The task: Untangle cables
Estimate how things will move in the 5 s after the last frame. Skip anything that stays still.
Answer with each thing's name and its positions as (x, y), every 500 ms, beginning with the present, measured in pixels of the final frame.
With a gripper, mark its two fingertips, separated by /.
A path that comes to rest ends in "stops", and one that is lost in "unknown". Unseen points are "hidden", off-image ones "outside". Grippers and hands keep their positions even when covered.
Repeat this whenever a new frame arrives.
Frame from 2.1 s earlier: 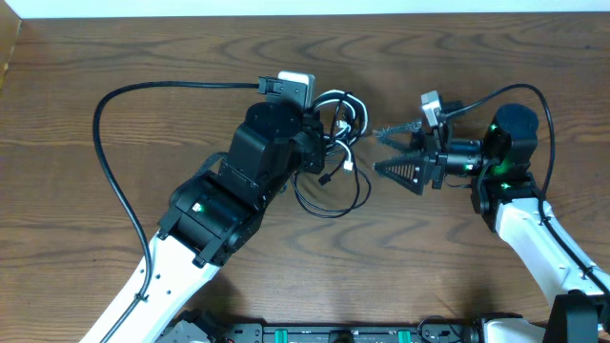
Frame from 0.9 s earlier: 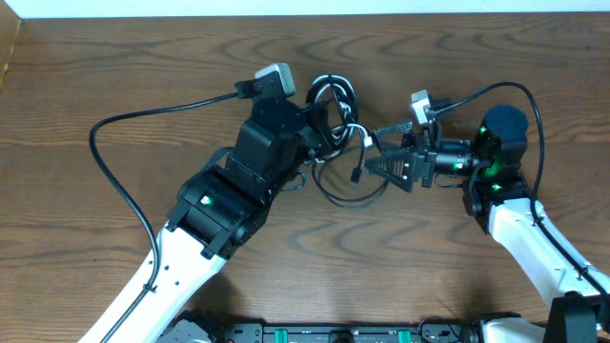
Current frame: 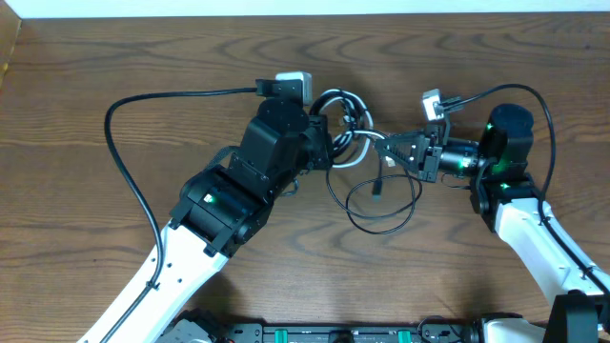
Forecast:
long black cable: (366, 184) (334, 167) (329, 163) (331, 148) (334, 151) (335, 154) (335, 156) (336, 157) (320, 153) (300, 148) (272, 143)
short black cable: (345, 136) (329, 131) (325, 127) (323, 117) (321, 116) (324, 122) (322, 126) (323, 124) (304, 120) (278, 116) (236, 86)
white cable: (353, 129) (333, 128) (328, 121) (324, 113) (324, 119) (326, 130) (322, 140) (320, 147) (309, 148) (295, 148) (274, 135)
robot's left gripper: (320, 118)/(322, 118) (312, 116)/(315, 116) (314, 112)/(316, 112) (302, 102)/(304, 101) (311, 106)/(312, 105) (320, 113)/(321, 112) (321, 115)/(322, 114) (318, 100)/(319, 98) (311, 84)/(313, 83) (247, 63)/(248, 61) (204, 62)/(205, 60)
robot's right gripper: (379, 144)/(379, 144) (382, 144)/(382, 143) (381, 144)/(382, 142) (370, 167)/(369, 154) (336, 189)/(337, 159) (318, 184)/(327, 154) (309, 192)/(316, 164) (307, 214)/(310, 190) (315, 233)/(316, 213) (330, 228)/(333, 210) (337, 220)/(342, 204)

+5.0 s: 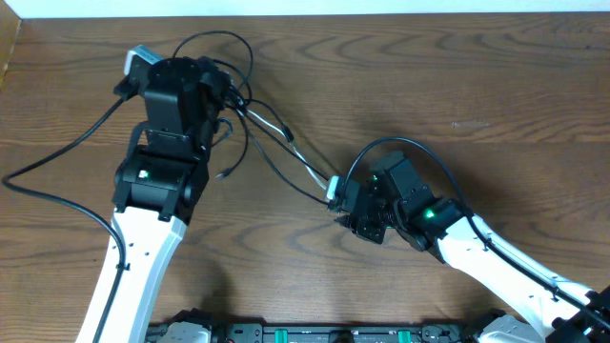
long black cable: (272, 143) (248, 167) (176, 173) (219, 175) (251, 180) (270, 186) (274, 187) (280, 188) (278, 182) (282, 166) (317, 163)
short black cable: (236, 86) (210, 103) (124, 129) (189, 123) (241, 117) (281, 114) (291, 115) (295, 119) (262, 114) (192, 121) (176, 128)
white cable: (274, 135) (254, 141) hidden (194, 122) (264, 126) (306, 137) (316, 141) (315, 143) (291, 135) hidden hidden
robot's left gripper: (204, 62)/(205, 60) (164, 71)/(165, 69) (100, 101)/(101, 98) (171, 96)/(172, 94) (239, 87)/(240, 85) (277, 92)/(278, 90) (278, 93)/(279, 91) (288, 96)/(289, 94) (236, 86)/(238, 84) (170, 96)/(171, 94) (148, 105)/(150, 103)
robot's right gripper: (337, 220)/(342, 204) (341, 216)/(346, 202) (344, 217)/(350, 203) (308, 199)/(322, 170) (283, 197)/(300, 171) (275, 173)/(294, 158) (274, 160)/(284, 152) (278, 156)/(278, 155) (283, 175)/(283, 175) (318, 172)/(318, 172) (391, 165)/(391, 165)

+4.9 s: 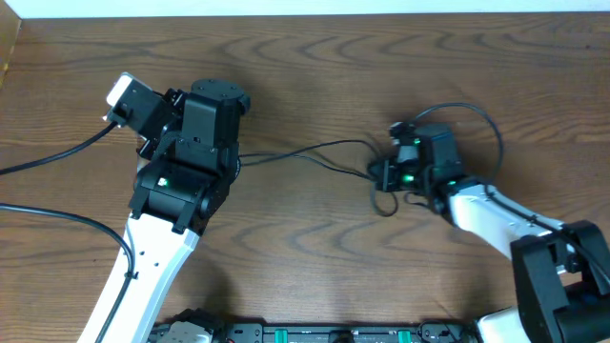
long black cable: (305, 162) (367, 167) (369, 182) (371, 197) (374, 212) (386, 213) (396, 214) (397, 215) (398, 216) (399, 221) (401, 225)
short black cable: (176, 129) (176, 127) (212, 137) (248, 147) (284, 157) (286, 163) (288, 167) (295, 163) (306, 160) (327, 162) (342, 163)
white cable: hidden hidden hidden hidden (272, 158) (275, 157) (279, 156) (283, 155) (293, 155) (316, 158) (332, 160)
robot's left gripper: (149, 104)/(150, 102) (147, 105)/(149, 103) (167, 103)/(169, 101) (252, 112)/(254, 112) (280, 136)/(282, 136) (293, 154)/(295, 155) (283, 148)/(285, 149) (283, 138)/(285, 140) (305, 141)/(306, 142) (337, 152)/(338, 154) (347, 157)/(348, 159)
robot's right gripper: (373, 166)/(373, 166) (455, 167)/(455, 167) (450, 157)/(471, 174) (409, 171)/(419, 165) (399, 176)/(408, 167) (416, 167)/(426, 171) (431, 183)/(451, 204) (453, 180)/(485, 199) (423, 166)/(450, 158) (396, 173)/(416, 153) (371, 183)/(389, 152)

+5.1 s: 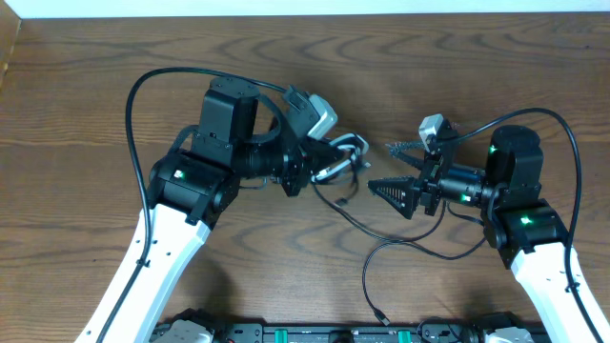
short black cable: (345, 163) (339, 160) (346, 160) (349, 159) (324, 145) (291, 125) (329, 129) (351, 132) (361, 132) (361, 136) (357, 145)
white cable: (335, 160) (327, 155) (332, 158) (333, 159) (305, 157) (279, 161) (303, 152) (325, 150) (333, 149) (335, 153) (334, 163)
robot's left gripper: (340, 150)/(341, 151) (333, 140)/(335, 141) (359, 155)/(360, 156) (343, 143)/(344, 144) (287, 128)/(289, 128) (276, 122)/(278, 122) (318, 122)/(320, 122) (338, 134)/(340, 134) (346, 124)/(347, 124) (349, 130)/(350, 130) (345, 140)/(347, 141)
robot's right gripper: (371, 183)/(389, 152) (357, 195)/(371, 155) (354, 180)/(362, 161) (362, 168)/(362, 168) (403, 156)/(403, 156) (420, 157)/(420, 157) (388, 168)/(402, 156) (374, 177)/(389, 159) (386, 175)/(401, 167) (382, 173)/(396, 163) (366, 182)/(376, 158)

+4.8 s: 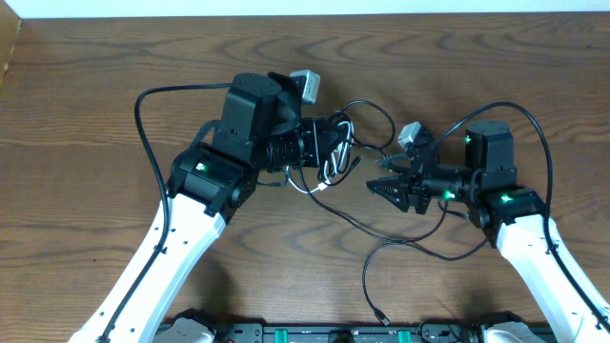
short black cable: (355, 139) (361, 154) (361, 154) (361, 154) (361, 156) (359, 160) (350, 161) (338, 160) (331, 164) (332, 168) (337, 169)
white cable: (329, 157) (342, 171) (342, 171) (342, 171) (340, 172) (338, 176) (330, 174) (322, 169) (317, 175) (320, 181) (325, 184)
robot's left gripper: (342, 133)/(344, 133) (359, 151)/(361, 151) (360, 152)/(361, 152) (360, 152)/(362, 152) (360, 152)/(362, 152) (367, 157)/(369, 157) (357, 144)/(359, 144) (326, 130)/(328, 130) (321, 135)/(323, 135) (329, 142)/(331, 142) (337, 145)/(339, 145)
robot's right gripper: (368, 183)/(379, 164) (361, 180)/(372, 152) (368, 163)/(374, 149) (366, 162)/(372, 148) (358, 162)/(361, 154) (350, 165)/(351, 162) (345, 173)/(345, 173) (340, 182)/(340, 182) (334, 187)/(334, 187) (333, 181)/(333, 181) (333, 172)/(333, 172)

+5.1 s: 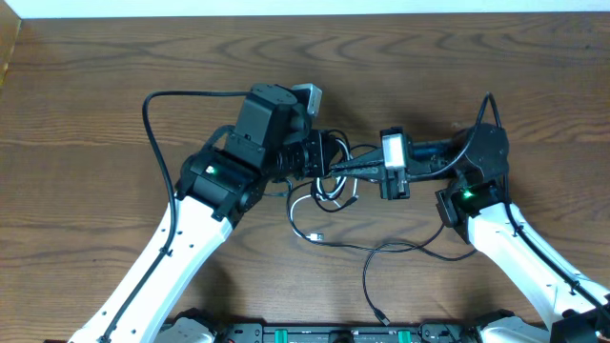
short black cable: (338, 170) (333, 155) (327, 158) (333, 165) (346, 173) (357, 169) (366, 166) (358, 169) (353, 173) (349, 178) (349, 180)
white cable: (326, 185) (318, 181) (315, 178) (320, 183) (331, 185) (337, 183) (339, 181) (335, 181) (331, 182) (327, 188) (330, 191)
robot's left gripper: (336, 147)/(337, 147) (328, 144)/(329, 144) (328, 143)/(330, 143) (341, 153)/(342, 154) (350, 159)/(351, 161) (350, 160)/(352, 161) (349, 158)/(350, 159) (347, 157)/(349, 158) (345, 160)/(346, 161) (339, 171)/(340, 173) (338, 179)/(339, 181)
robot's right gripper: (333, 172)/(333, 172) (335, 187)/(333, 175) (342, 177)/(341, 167) (353, 140)/(365, 121) (361, 137)/(381, 122) (386, 150)/(417, 144) (422, 154)/(459, 157) (425, 153)/(467, 159) (388, 164)/(416, 145) (367, 194)/(373, 150) (344, 197)/(347, 144)

